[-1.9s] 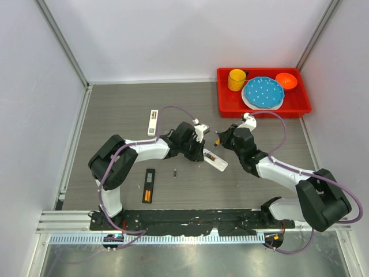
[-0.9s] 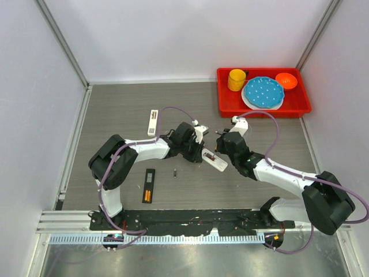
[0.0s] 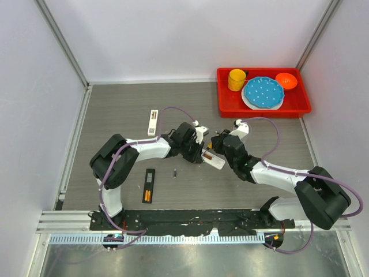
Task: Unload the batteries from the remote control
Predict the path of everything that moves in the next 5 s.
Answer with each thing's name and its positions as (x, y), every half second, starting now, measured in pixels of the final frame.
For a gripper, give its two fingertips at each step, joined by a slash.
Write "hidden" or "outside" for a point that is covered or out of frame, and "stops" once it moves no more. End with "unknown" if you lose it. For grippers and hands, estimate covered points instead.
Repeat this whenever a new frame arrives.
black remote control: (149, 186) (149, 186) (149, 186) (149, 186) (149, 186) (161, 187) (177, 189) (193, 190) (201, 187) (205, 178) (205, 175)
orange-handled screwdriver: (210, 145) (214, 143) (220, 140) (223, 145) (224, 148) (228, 148) (233, 149) (239, 149) (245, 148) stops
orange battery: (149, 196) (149, 196) (149, 196) (149, 196) (149, 196) (159, 196) (173, 196) (186, 196) (194, 192) (198, 184) (199, 181)
orange battery: (146, 196) (146, 196) (146, 196) (146, 196) (146, 196) (156, 196) (171, 195) (184, 195) (192, 191) (197, 183) (197, 179)
small dark battery: (204, 154) (200, 163) (193, 168) (193, 168) (193, 168) hidden hidden hidden hidden (193, 168) hidden
robot's left gripper: (200, 161)/(201, 162) (196, 158)/(202, 162) (171, 143)/(188, 151) (144, 164)/(164, 164) (142, 183)/(157, 183) (149, 178)/(155, 179) (169, 170)/(176, 172) (197, 184)/(202, 189) (204, 181)/(209, 186) (207, 173)/(212, 178) (206, 164)/(214, 172)
robot's right gripper: (213, 139)/(216, 139) (217, 135)/(220, 136) (224, 133)/(227, 134) (227, 138)/(230, 139) (227, 141)/(230, 142) (229, 141)/(232, 141) (229, 141)/(232, 142) (245, 141)/(248, 143) (249, 141)/(253, 142) stops

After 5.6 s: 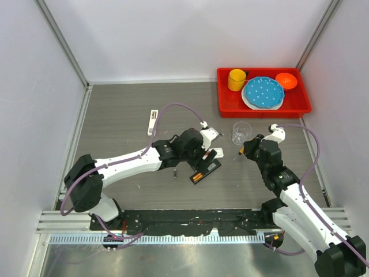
black remote control: (205, 171) (206, 171) (206, 171) (207, 171) (213, 170) (219, 168) stops
orange-handled screwdriver: (242, 151) (239, 149) (235, 148) (232, 146) (230, 147) (228, 148) (227, 149) (227, 151) (226, 152) stops
robot's left gripper: (196, 153)/(208, 165) (188, 171)/(198, 181) (191, 176)/(199, 184) (193, 176)/(198, 182) (207, 170)/(212, 176) (207, 170)/(213, 179) (206, 170)/(211, 177) stops
robot's right gripper: (246, 143)/(249, 145) (240, 142)/(243, 143) (238, 140)/(241, 141) (235, 139)/(238, 140) (234, 139)/(237, 139) (228, 143)/(231, 143) (227, 143)/(230, 143) (227, 146)/(230, 146) (226, 150)/(229, 150) stops

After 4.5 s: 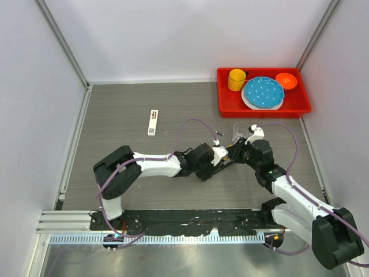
orange-handled screwdriver: (226, 154) (225, 154) (224, 154) (222, 151) (221, 150) (218, 152) (216, 155) (222, 157) (227, 158) stops
orange battery: hidden hidden hidden hidden hidden hidden (209, 171) (216, 173) (221, 175) stops
orange battery: hidden hidden hidden hidden hidden hidden (208, 169) (214, 172) (219, 175) stops
robot's left gripper: (206, 170)/(210, 176) (206, 170)/(210, 176) (206, 170)/(210, 176) (205, 170)/(210, 176) (205, 171)/(210, 176) (198, 168)/(206, 175) (199, 171)/(206, 178) (205, 175)/(211, 180) (214, 184)/(218, 190) (211, 183)/(211, 184) (212, 182)/(212, 182)
robot's right gripper: (226, 150)/(229, 150) (225, 149)/(228, 149) (224, 149)/(227, 149) (222, 146)/(224, 146) (221, 146)/(223, 147) (215, 149)/(217, 150) (216, 149)/(218, 150) (223, 151)/(226, 151) (227, 152)/(230, 152) (231, 151)/(234, 152) (229, 153)/(232, 154)

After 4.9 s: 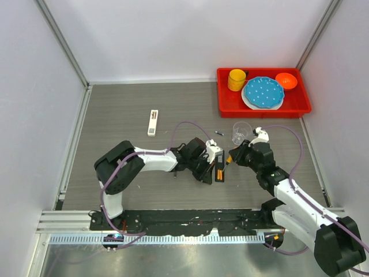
orange-handled screwdriver: (229, 159) (226, 161) (223, 163) (223, 165) (225, 169) (227, 167) (229, 163) (230, 161) (228, 161) stops
orange battery: (221, 175) (219, 175) (219, 175) (220, 176) (226, 180) (242, 179) (251, 177) hidden hidden hidden hidden
robot's right gripper: (230, 152)/(233, 153) (226, 154)/(229, 155) (223, 156)/(225, 157) (223, 158)/(226, 158) (225, 163)/(228, 163) (228, 160)/(231, 161) (230, 155)/(233, 155) (231, 154)/(233, 154) (229, 153)/(232, 154) (230, 155)/(232, 156) (227, 156)/(230, 157)

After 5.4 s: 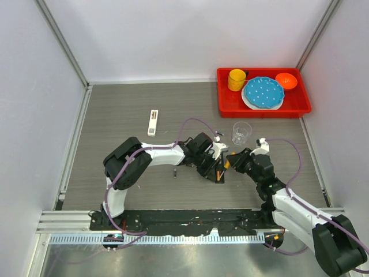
orange battery: (219, 175) (218, 175) (218, 171) hidden hidden (212, 170) stops
robot's left gripper: (215, 181)/(216, 181) (215, 181)/(215, 181) (215, 181)/(215, 181) (215, 181)/(216, 182) (207, 176)/(212, 181) (189, 158)/(202, 169) (169, 148)/(188, 156) (165, 146)/(184, 153) (165, 146)/(184, 154) (167, 148)/(186, 157) (168, 149)/(187, 158)

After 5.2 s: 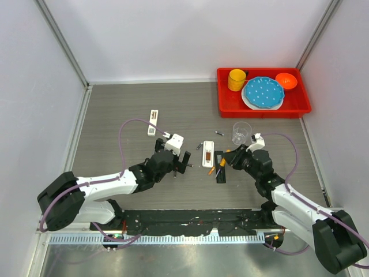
orange-handled screwdriver: (223, 163) (220, 160) (210, 166) (199, 170) (197, 169) (197, 169) (198, 169) stops
small dark battery: (189, 165) (189, 165) (189, 165) (189, 165) (189, 165) hidden hidden hidden hidden hidden (175, 164)
robot's left gripper: (168, 149)/(187, 158) (170, 150)/(187, 159) (171, 150)/(189, 159) (171, 150)/(189, 159) (171, 150)/(189, 159) (171, 150)/(189, 159) (171, 150)/(189, 159) (170, 149)/(188, 159) (169, 149)/(187, 158) (170, 149)/(187, 158) (148, 141)/(166, 140)
robot's right gripper: (223, 154)/(226, 155) (220, 153)/(222, 153) (208, 157)/(210, 157) (196, 161)/(198, 162) (193, 160)/(196, 161) (194, 154)/(204, 155) (204, 148)/(215, 149) (214, 144)/(226, 146) (216, 145)/(229, 147) (224, 147)/(240, 150) (234, 147)/(251, 152)

